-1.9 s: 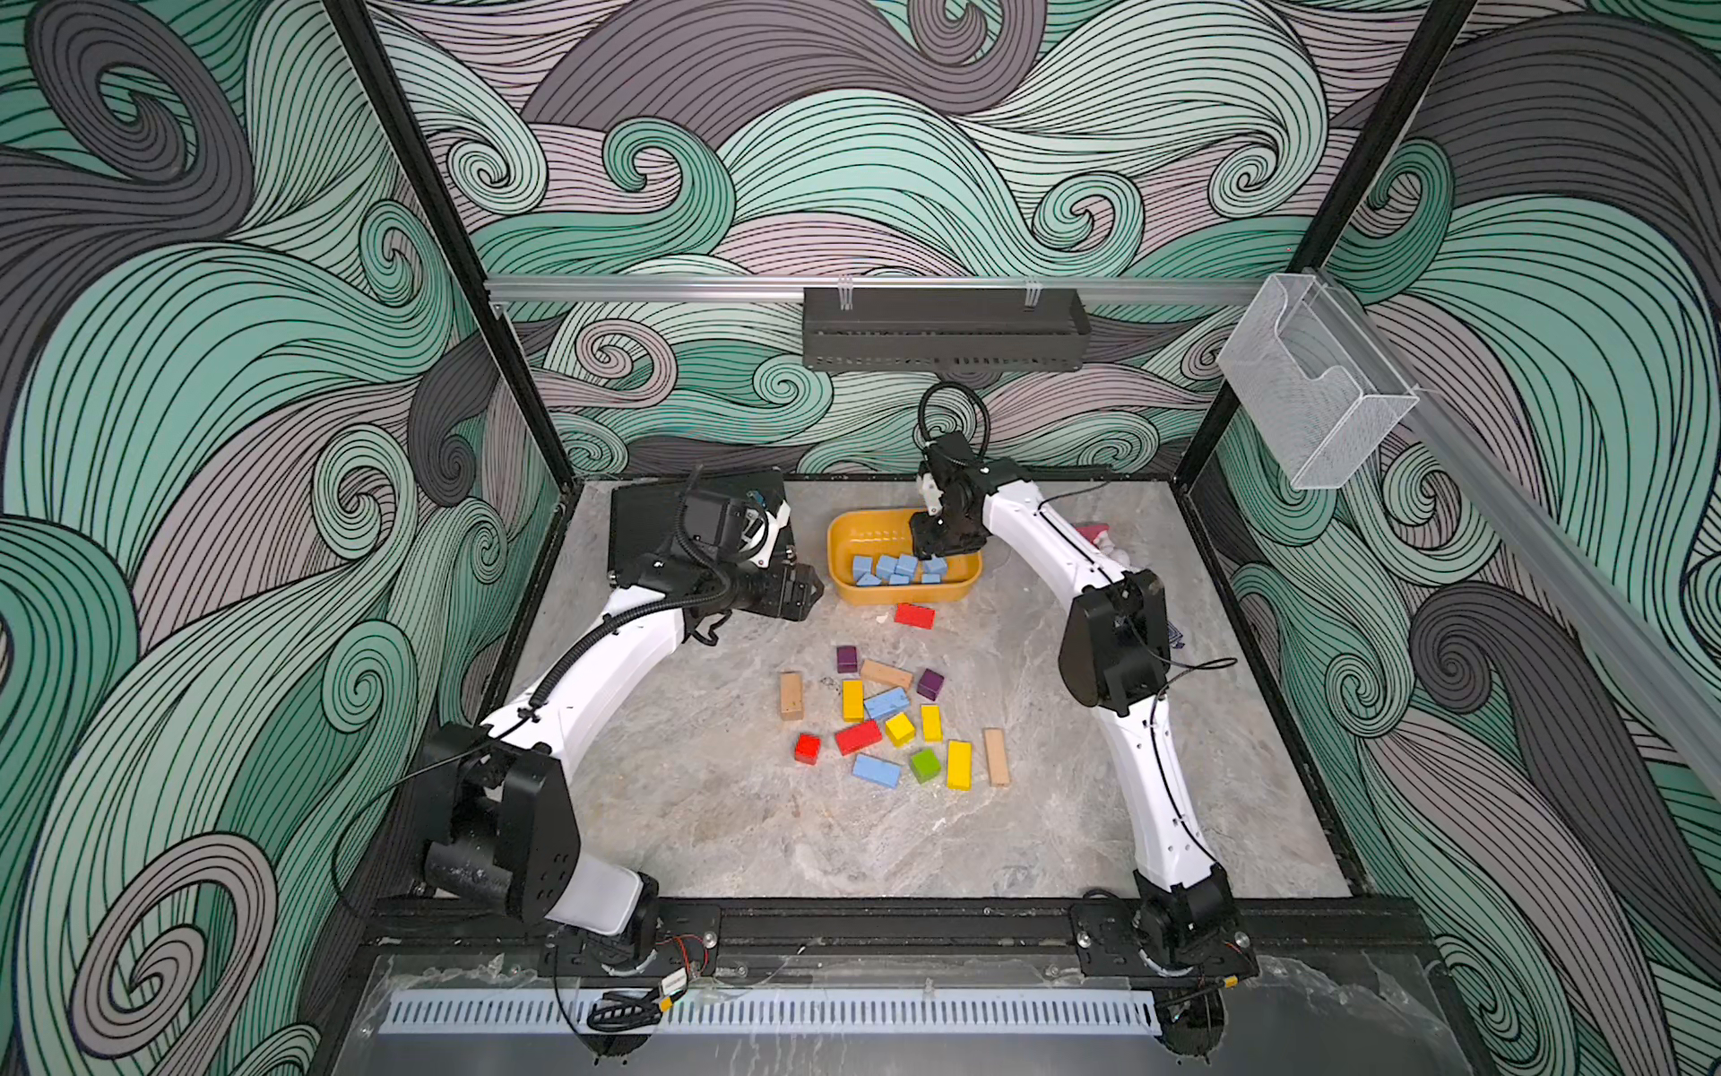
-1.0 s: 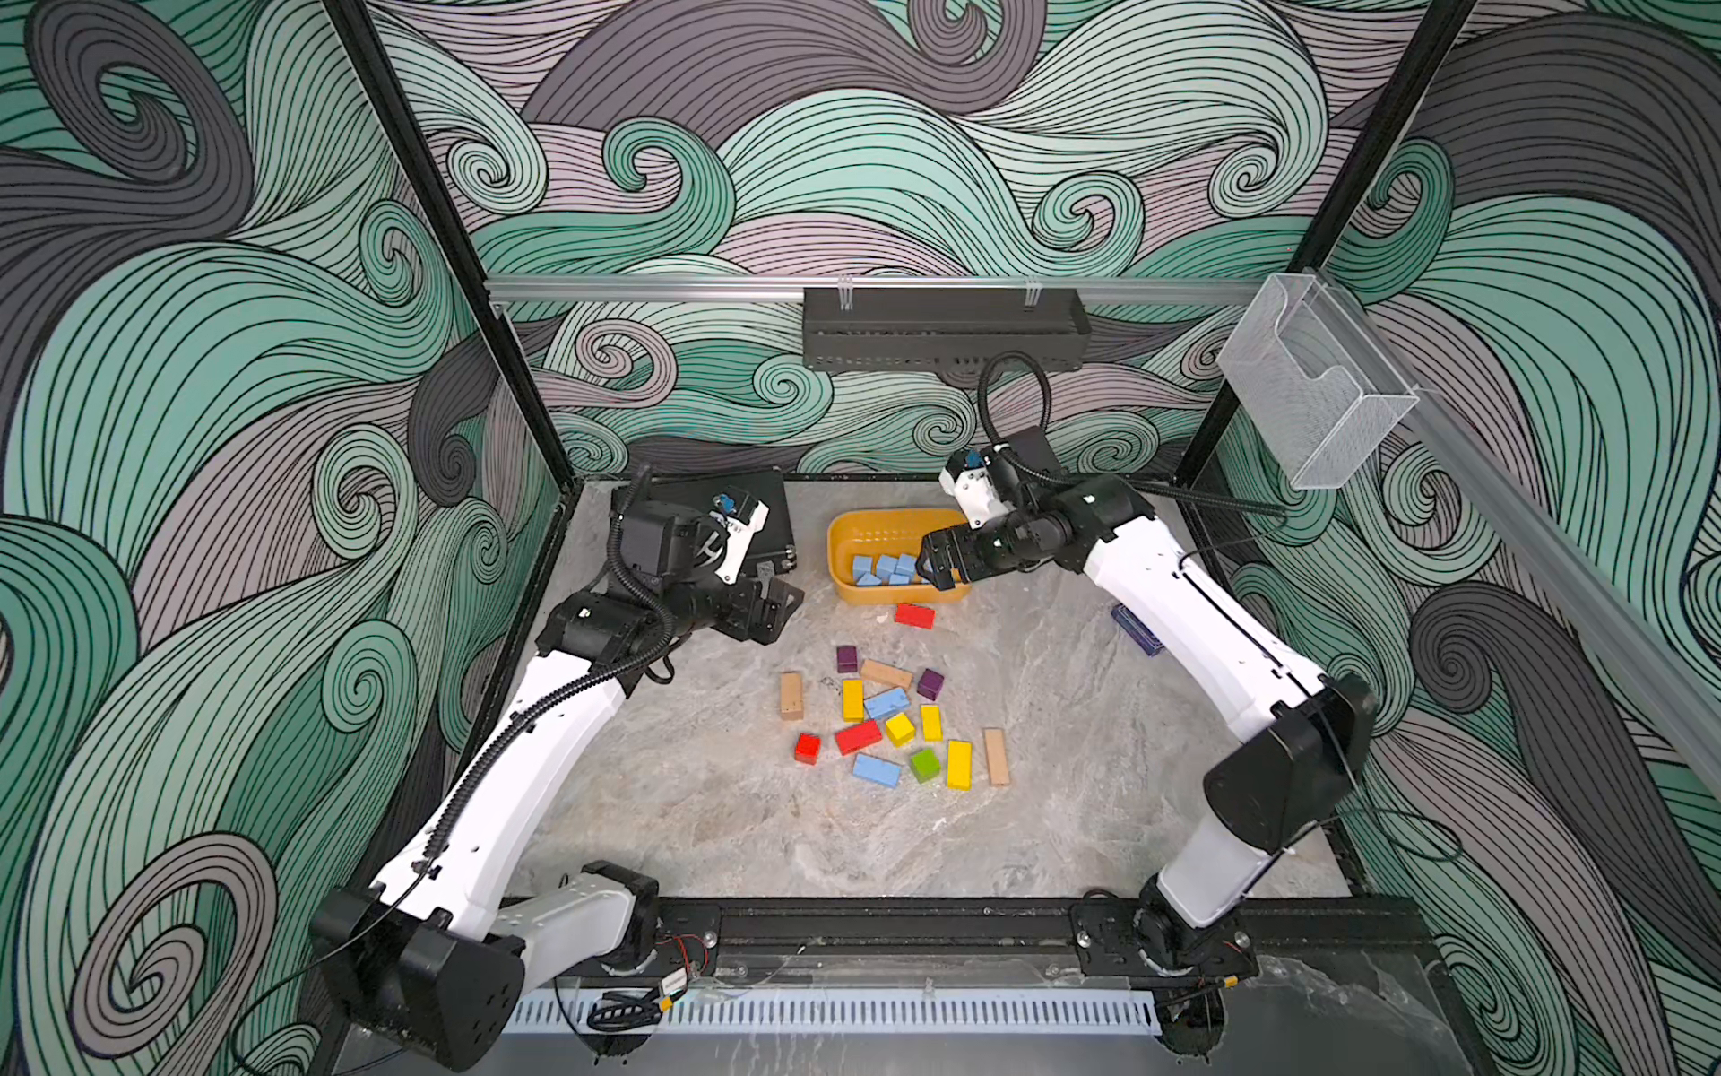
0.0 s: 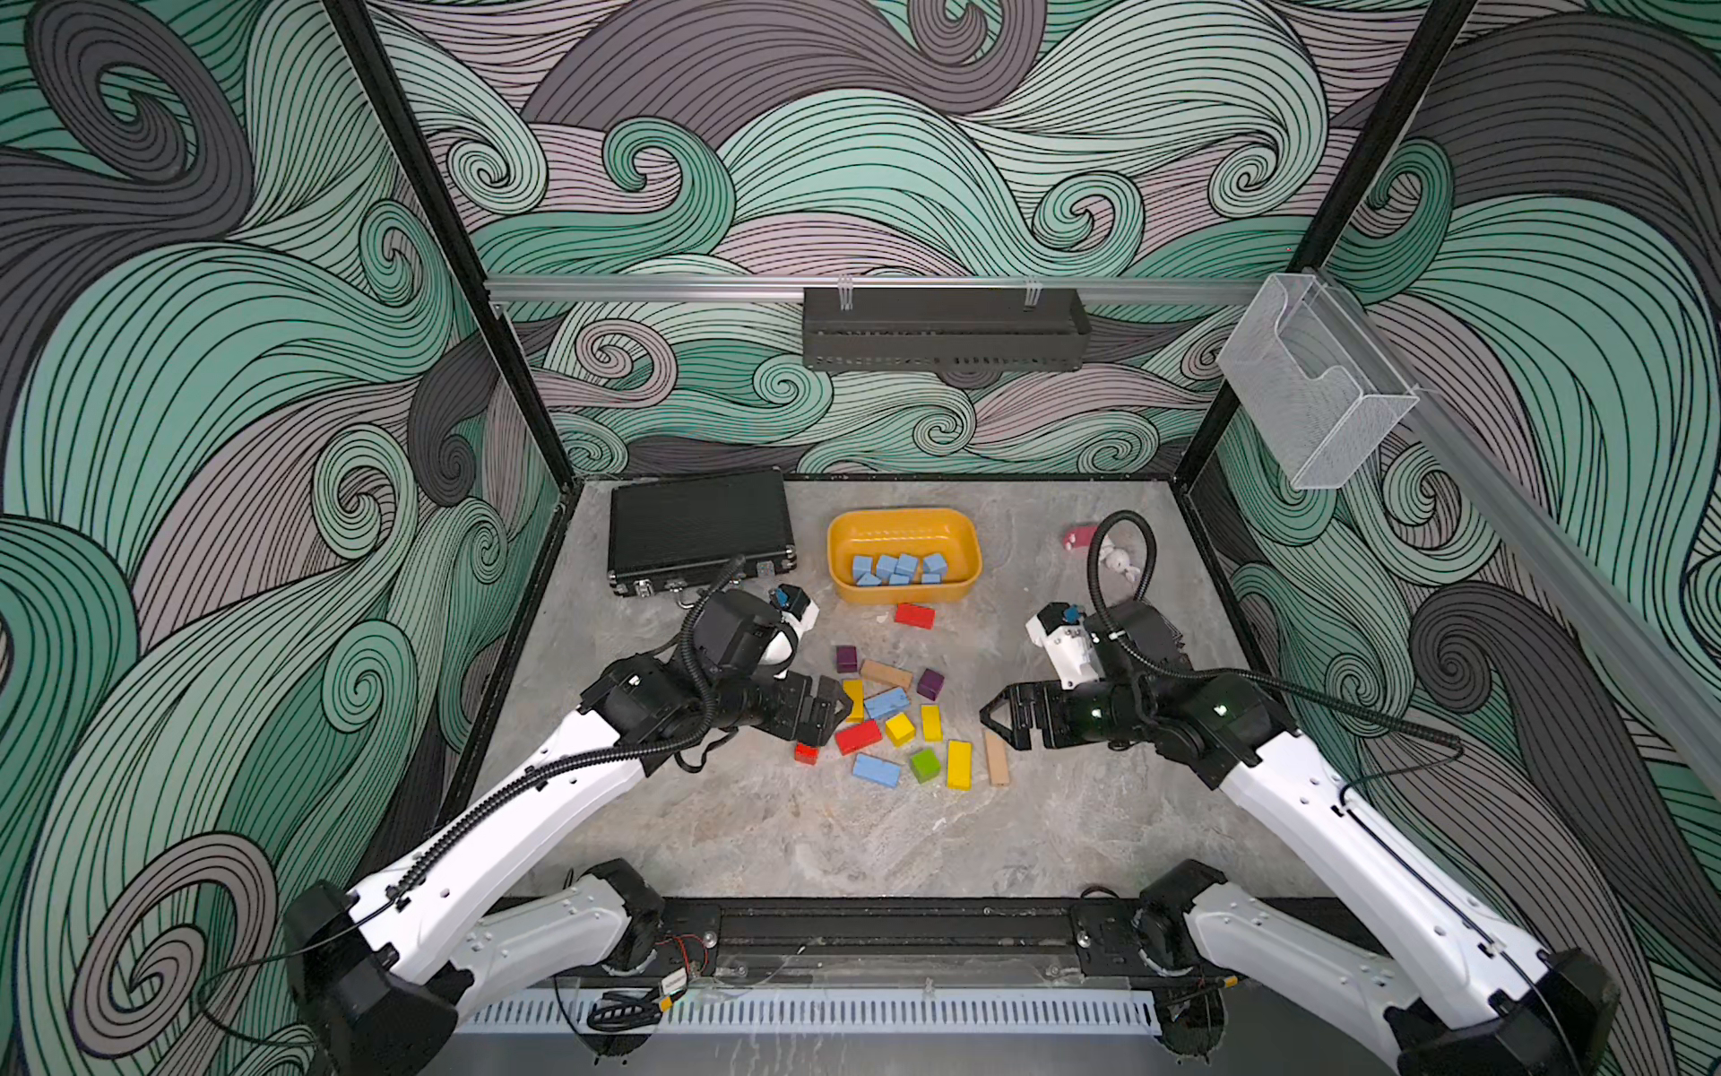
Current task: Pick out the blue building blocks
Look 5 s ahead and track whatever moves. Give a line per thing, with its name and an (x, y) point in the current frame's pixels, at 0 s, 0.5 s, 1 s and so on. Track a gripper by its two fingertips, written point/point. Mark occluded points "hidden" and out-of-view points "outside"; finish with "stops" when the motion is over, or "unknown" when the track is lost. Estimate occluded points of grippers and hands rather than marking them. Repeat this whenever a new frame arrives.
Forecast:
robot's left gripper: (785, 685)/(848, 706) (801, 731)/(869, 742) (818, 758)/(886, 771) (838, 761)/(903, 780) (843, 771)/(903, 790) (848, 770)/(898, 786) (852, 769)/(892, 782) (850, 763)/(889, 776) (854, 716)/(894, 732) (844, 637)/(884, 652) (860, 553)/(898, 567)
robot's right gripper: (982, 717)/(1039, 711) (988, 749)/(1040, 756) (999, 723)/(1048, 741) (1005, 714)/(1051, 737) (1005, 714)/(1052, 739) (1005, 713)/(1052, 738) (1005, 714)/(1052, 737) (1004, 715)/(1051, 735) (999, 681)/(1047, 695) (994, 665)/(1044, 675) (988, 633)/(1040, 640)

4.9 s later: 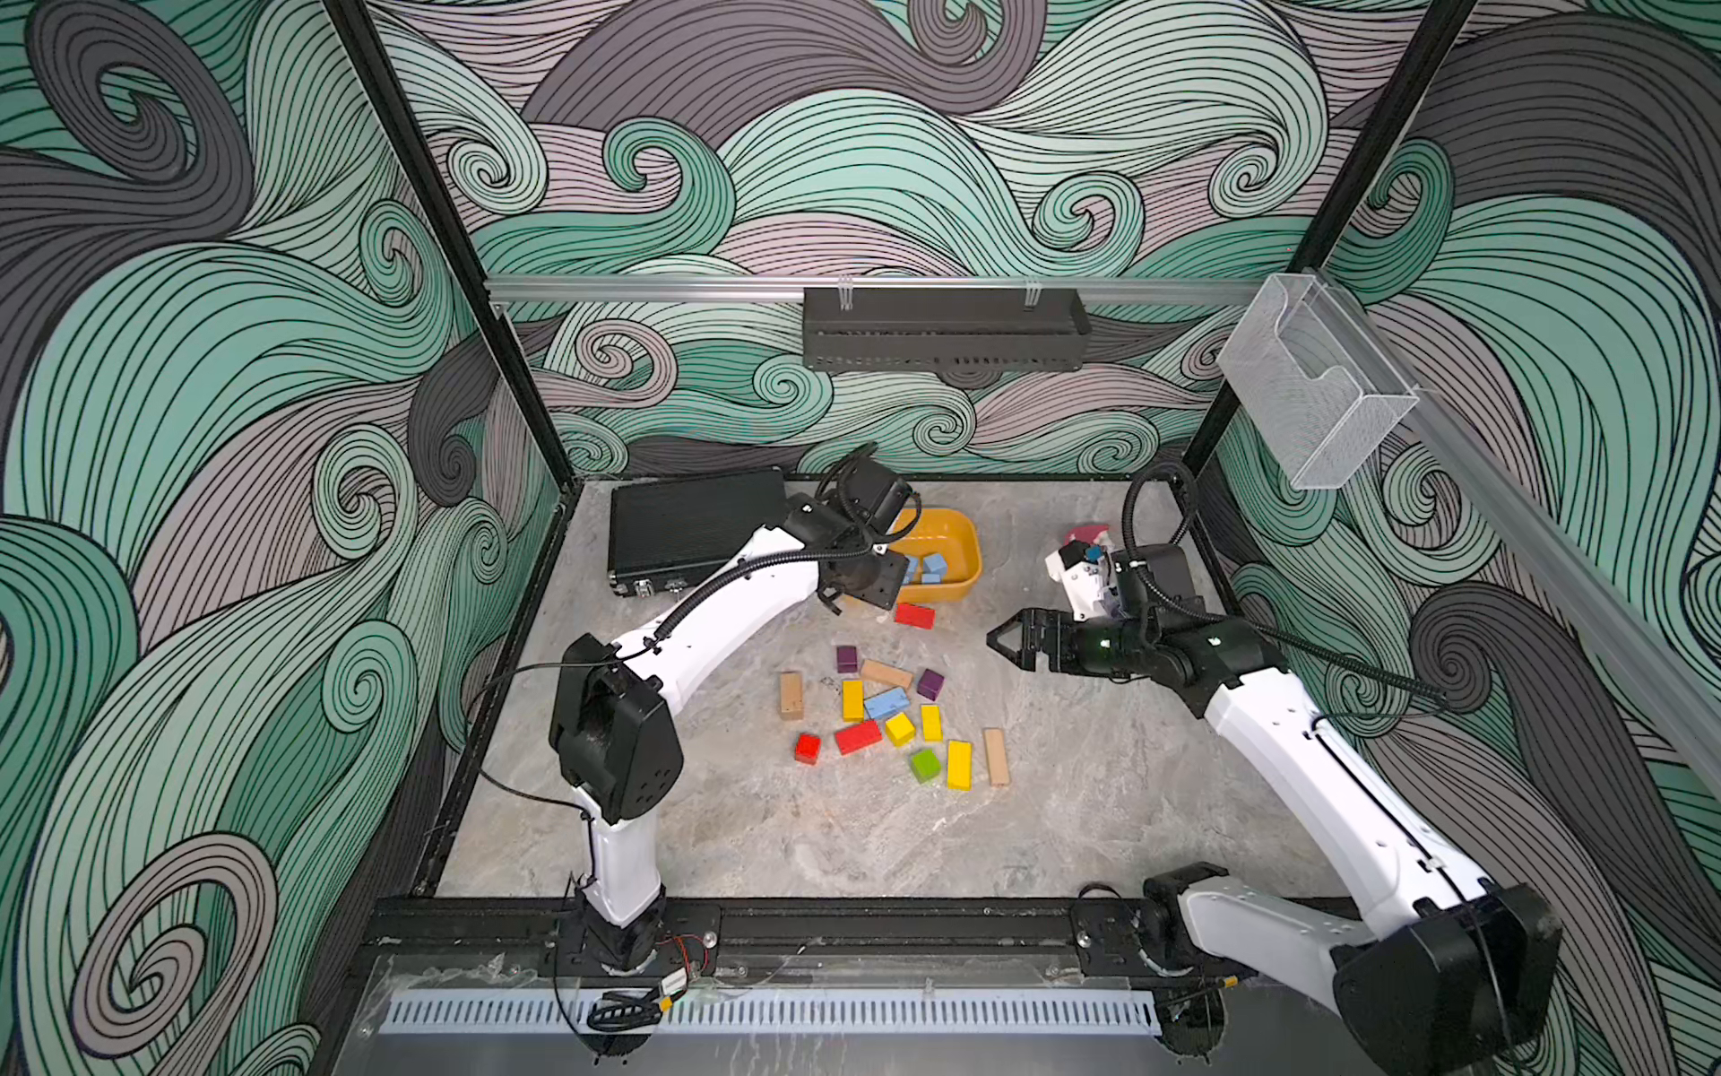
robot's left gripper: (854, 573)/(893, 587) (863, 524)/(899, 535) (856, 528)/(890, 536) (861, 541)/(893, 547) (865, 540)/(896, 545) (865, 546)/(897, 549) (863, 559)/(903, 562) (864, 558)/(904, 559) (860, 527)/(909, 528) (824, 542)/(883, 549) (778, 586)/(840, 604)
robot's right gripper: (989, 639)/(1041, 646) (987, 613)/(1041, 620) (983, 608)/(1037, 619) (976, 598)/(1028, 610) (972, 594)/(1021, 606) (973, 593)/(1022, 604) (978, 588)/(1027, 599) (981, 585)/(1031, 595) (988, 597)/(1039, 606) (994, 631)/(1051, 632) (976, 674)/(1034, 666)

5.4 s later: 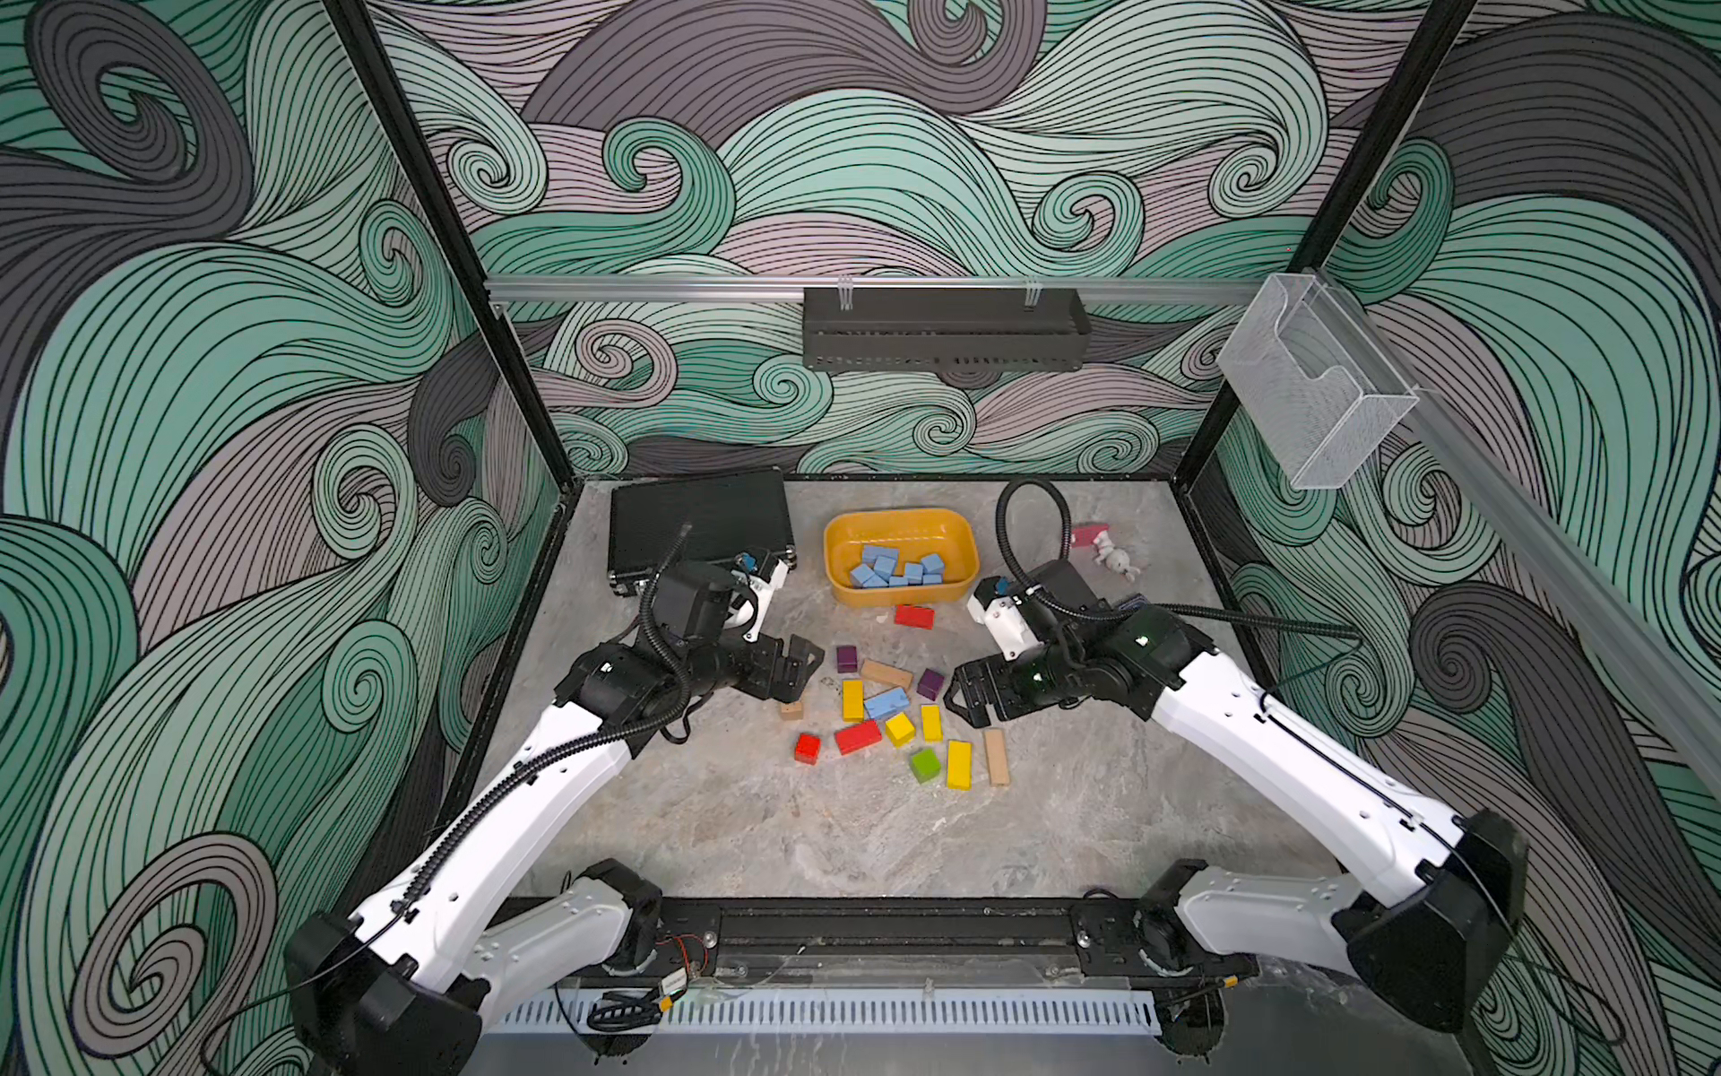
robot's left gripper: (760, 635)/(821, 657) (758, 676)/(815, 700) (755, 689)/(812, 715) (750, 692)/(806, 718) (746, 695)/(803, 722) (745, 693)/(802, 721) (744, 693)/(801, 721) (743, 693)/(801, 721) (743, 692)/(800, 721) (740, 670)/(799, 699) (747, 633)/(807, 664)
robot's right gripper: (946, 703)/(1005, 686) (915, 710)/(971, 691) (886, 707)/(936, 688) (872, 711)/(919, 691) (873, 715)/(921, 695) (870, 712)/(918, 693) (873, 710)/(918, 691) (881, 708)/(915, 693) (881, 701)/(916, 686) (869, 672)/(905, 658) (882, 601)/(919, 591)

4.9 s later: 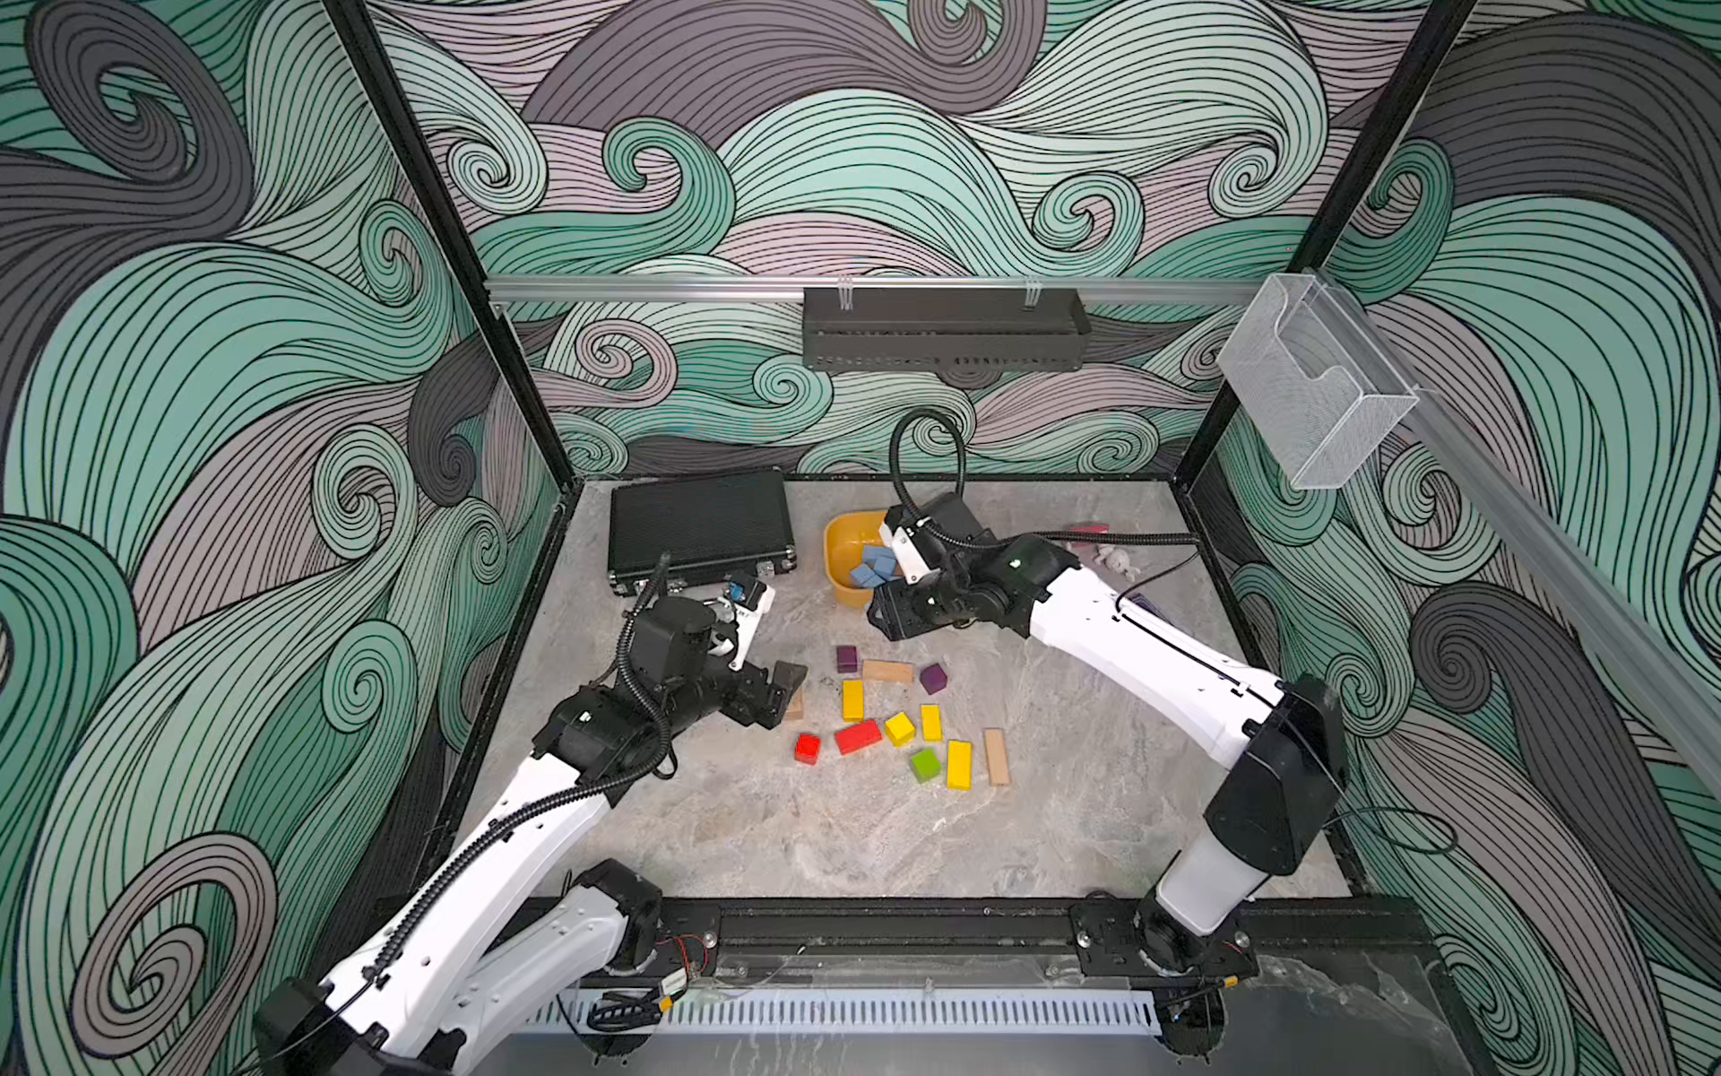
robot's left gripper: (743, 640)/(804, 671) (765, 613)/(823, 645) (782, 595)/(838, 623) (782, 588)/(837, 610) (780, 593)/(834, 612) (781, 592)/(835, 611) (781, 592)/(835, 611) (780, 586)/(834, 605) (779, 580)/(833, 599) (762, 556)/(821, 576) (716, 562)/(783, 582)
robot's right gripper: (874, 615)/(911, 604) (897, 566)/(934, 559) (901, 542)/(935, 537) (904, 531)/(936, 528) (901, 541)/(932, 540) (911, 535)/(942, 535) (912, 535)/(944, 535) (909, 543)/(943, 544) (900, 536)/(945, 538) (896, 514)/(954, 513) (930, 538)/(990, 531)

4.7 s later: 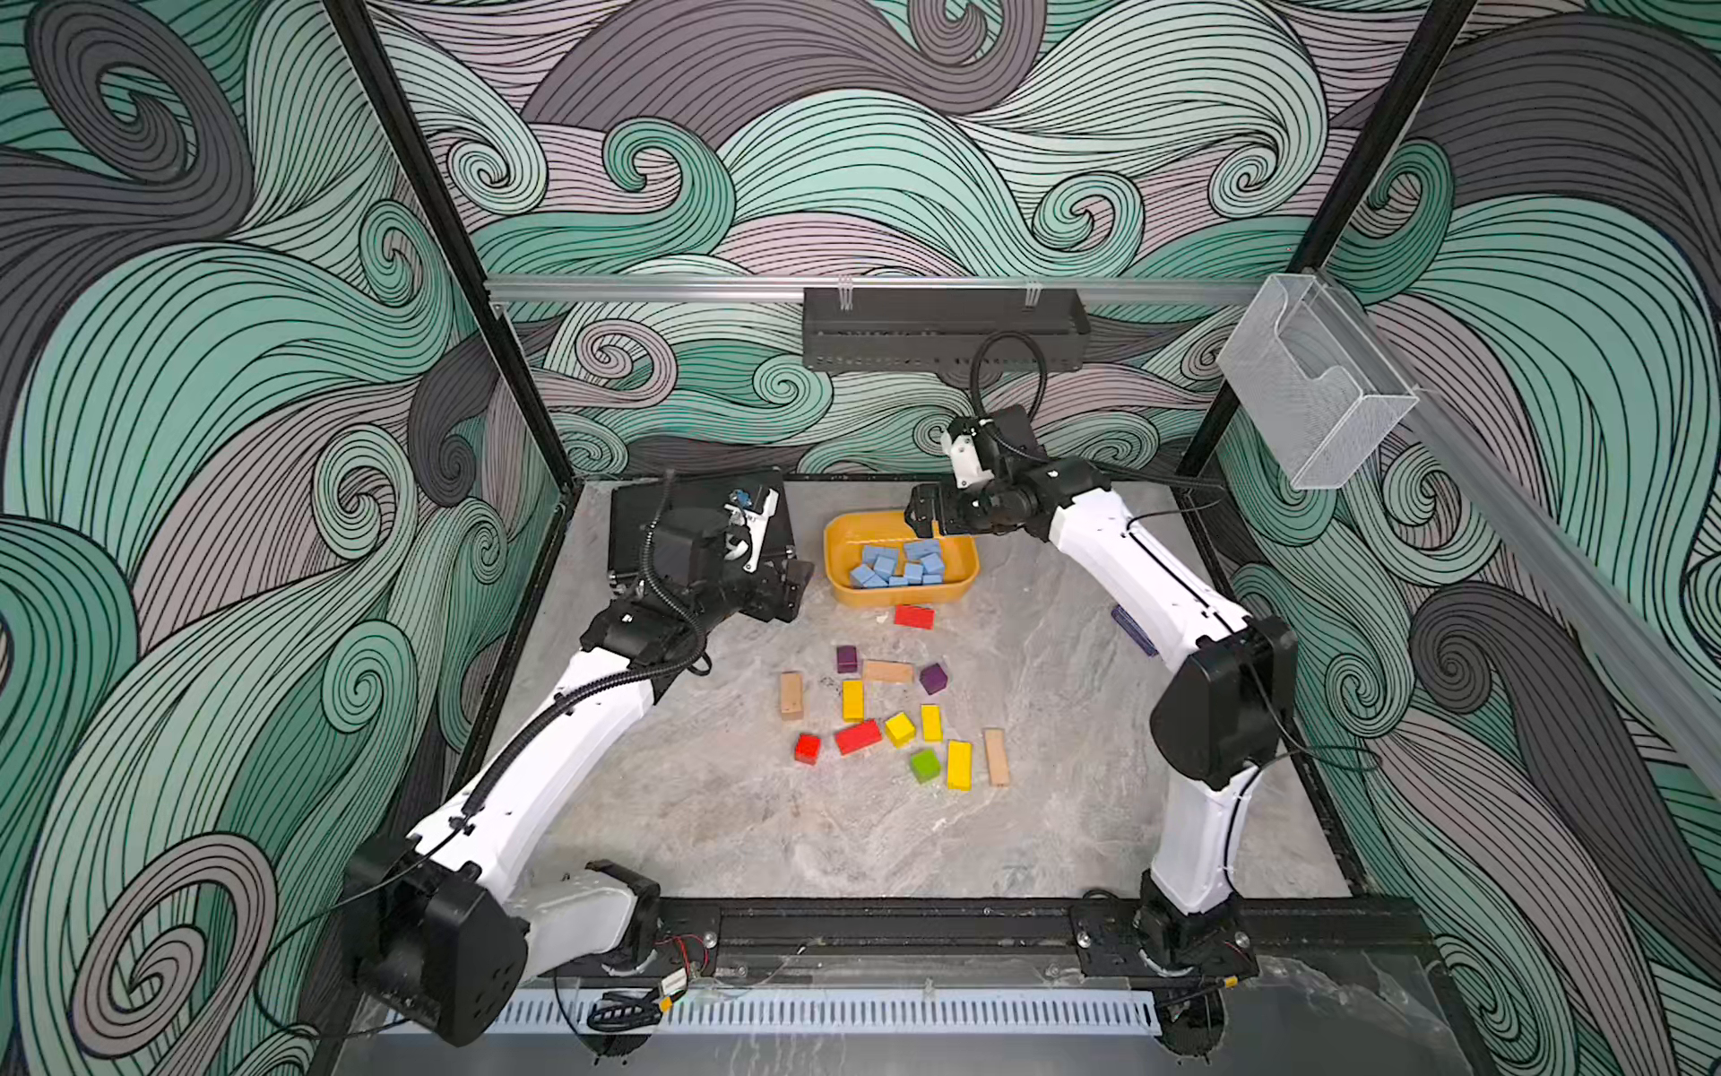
robot's left gripper: (745, 546)/(808, 567) (697, 574)/(767, 593) (656, 607)/(731, 619) (625, 640)/(696, 639) (616, 639)/(683, 631) (607, 626)/(673, 614) stops
robot's right gripper: (907, 517)/(966, 513) (948, 557)/(1008, 547) (1012, 605)/(1079, 592) (1077, 614)/(1151, 620) (1099, 612)/(1171, 628) (1087, 611)/(1155, 621) (1073, 612)/(1139, 618) stops

